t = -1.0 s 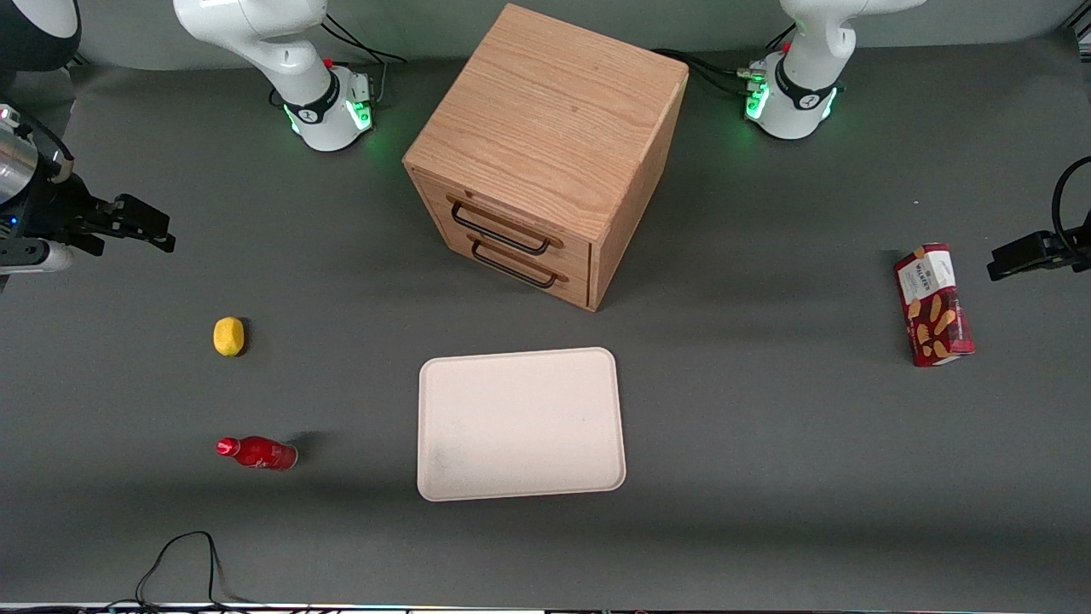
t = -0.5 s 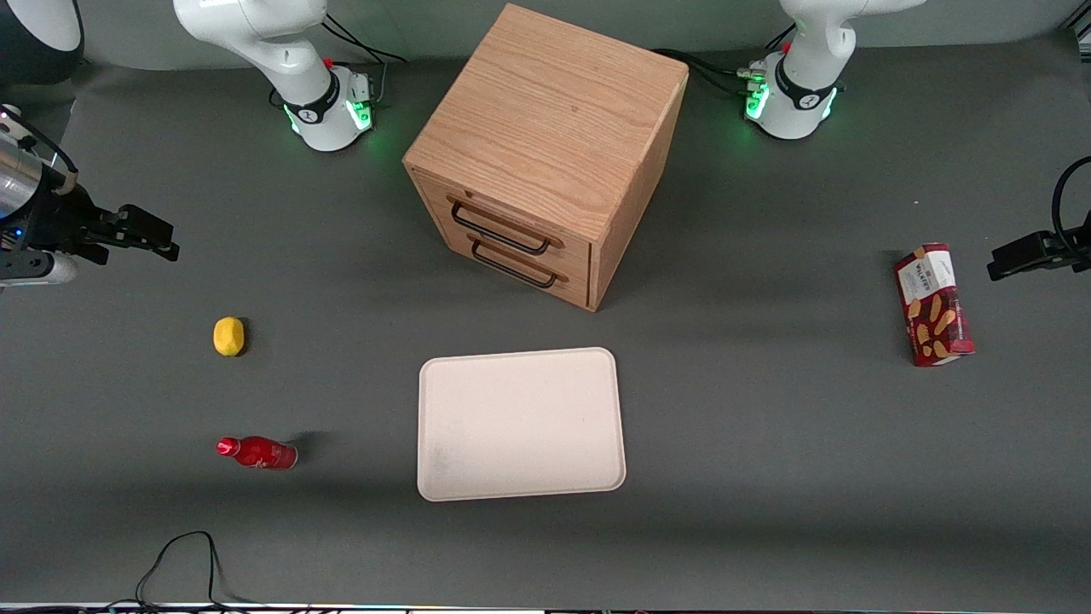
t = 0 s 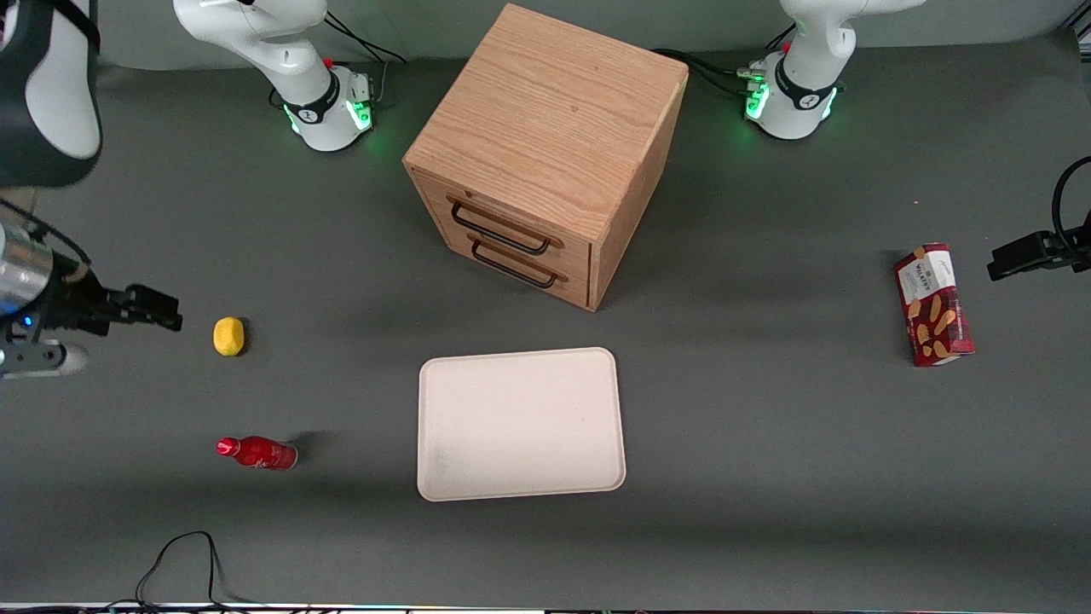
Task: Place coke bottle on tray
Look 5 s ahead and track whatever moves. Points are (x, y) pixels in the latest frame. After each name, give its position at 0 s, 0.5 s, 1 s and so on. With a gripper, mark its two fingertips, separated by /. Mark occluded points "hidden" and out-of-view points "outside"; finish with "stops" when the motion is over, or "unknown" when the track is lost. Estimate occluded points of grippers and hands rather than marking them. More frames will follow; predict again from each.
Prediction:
red coke bottle: (259, 452) (259, 452) (259, 452) (259, 452) (259, 452) (259, 452) (256, 446) (242, 420) (268, 400) (323, 404) (374, 428)
gripper: (110, 328)/(177, 324) (131, 418)/(194, 411) (171, 456)/(227, 448) (196, 461)/(249, 455) (208, 456)/(258, 450) (222, 451)/(258, 447) (228, 454)/(250, 451) (202, 430)/(227, 425) (204, 393)/(233, 385) (319, 390)/(347, 382) (399, 434)/(423, 427)

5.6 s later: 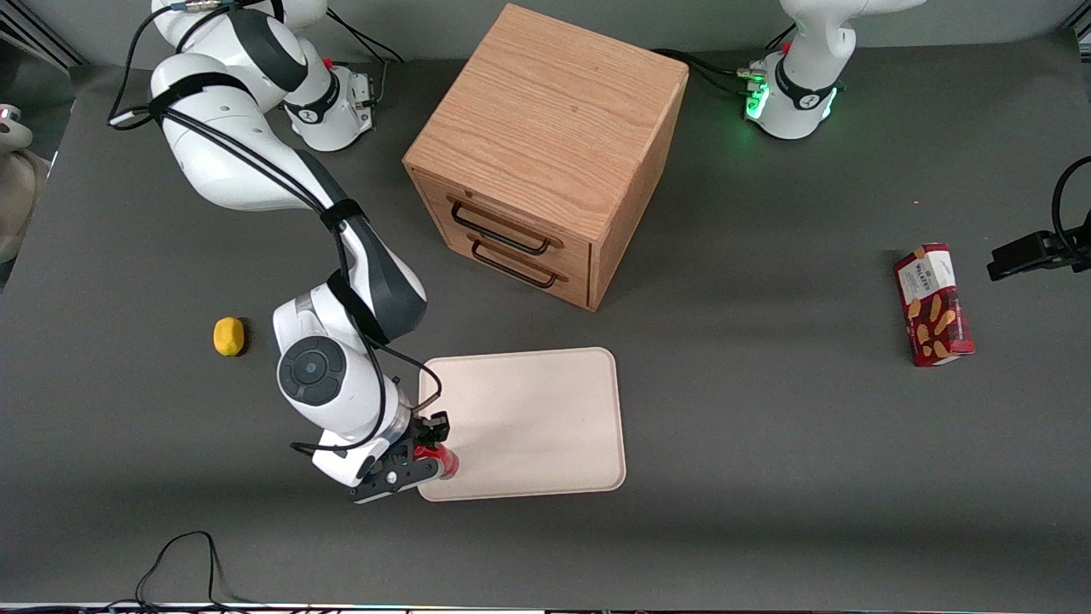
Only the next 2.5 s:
gripper: (412, 453)/(434, 446) (410, 459)/(442, 449) (397, 463)/(450, 449) (326, 428)/(386, 419) (186, 301)/(246, 303) (134, 248)/(193, 249)

